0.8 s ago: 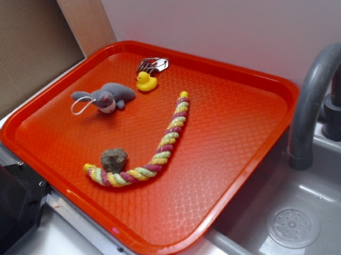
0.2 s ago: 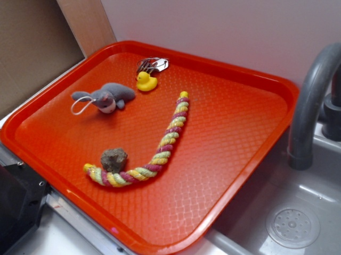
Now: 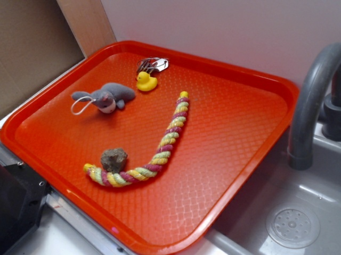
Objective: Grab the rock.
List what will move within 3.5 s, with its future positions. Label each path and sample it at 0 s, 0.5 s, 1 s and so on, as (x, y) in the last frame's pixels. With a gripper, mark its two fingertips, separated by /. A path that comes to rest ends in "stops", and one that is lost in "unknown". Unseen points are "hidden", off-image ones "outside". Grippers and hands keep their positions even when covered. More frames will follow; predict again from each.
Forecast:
gray-brown rock: (114, 160) (114, 160) (114, 160) (114, 160) (114, 160) (114, 163) (95, 137) (65, 67)
robot's right gripper: outside outside/(2, 23) outside/(43, 45) (53, 91)/(98, 90) (85, 136)/(125, 138) (109, 158)/(146, 159) (98, 145)/(129, 148) (54, 66)/(88, 65)

